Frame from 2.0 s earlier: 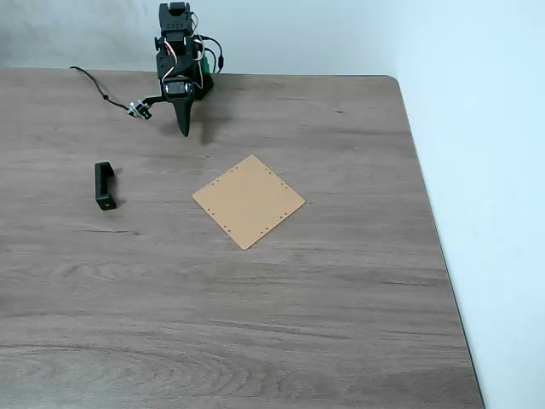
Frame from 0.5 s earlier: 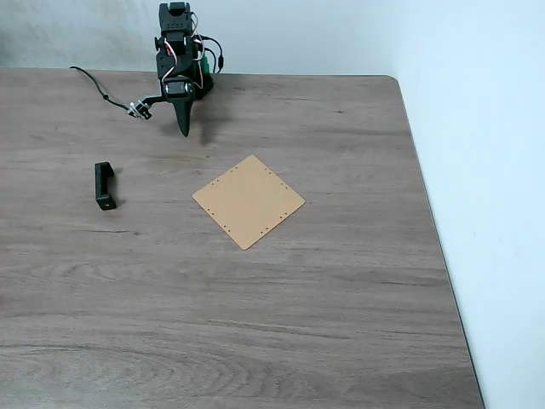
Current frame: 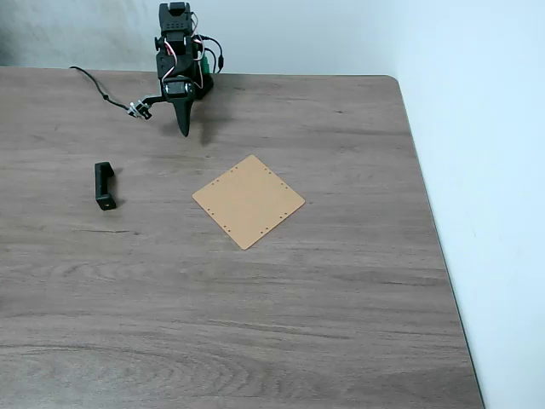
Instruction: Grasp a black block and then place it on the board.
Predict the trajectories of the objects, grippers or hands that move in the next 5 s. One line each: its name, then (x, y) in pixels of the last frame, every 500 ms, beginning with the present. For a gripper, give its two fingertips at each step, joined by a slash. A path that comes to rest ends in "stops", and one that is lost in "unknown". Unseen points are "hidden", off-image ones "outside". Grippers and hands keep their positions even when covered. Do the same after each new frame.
gripper: (185, 139)/(185, 139) (185, 139)/(185, 139) (185, 139)/(185, 139) (186, 139)/(186, 139) (174, 136)/(174, 136) (141, 148)/(141, 148) (119, 164)/(130, 166) (104, 167)/(120, 170) (89, 167)/(106, 170) (80, 172)/(97, 174) (85, 180)/(98, 182)

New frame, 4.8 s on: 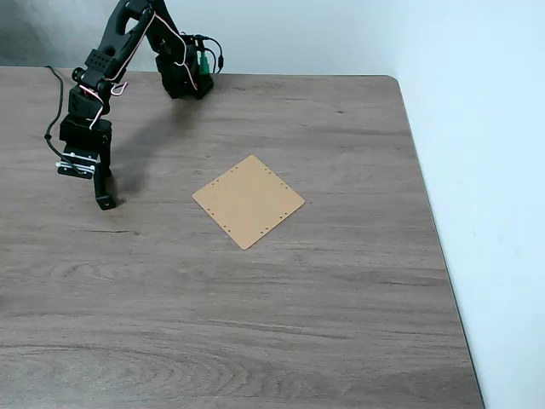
black handle-shaped block: (103, 186) (93, 183) (139, 175) (186, 167) (219, 173) (230, 185) (235, 190) (238, 190) stops
gripper: (80, 176)/(96, 178) (89, 183)/(89, 183) (101, 179)/(101, 179) (180, 166)/(180, 166) (228, 172)/(228, 172) (236, 185)/(236, 185) (239, 188)/(239, 188) (241, 190)/(254, 192) (239, 184)/(254, 185) (208, 154)/(208, 154) (178, 139)/(178, 139)

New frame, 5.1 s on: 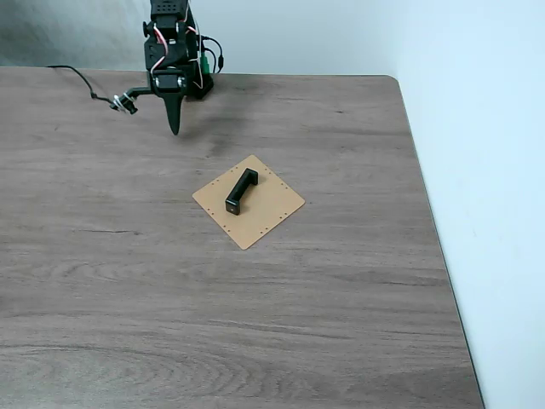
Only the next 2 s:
gripper: (176, 136)/(176, 136) (183, 137)/(183, 137) stops

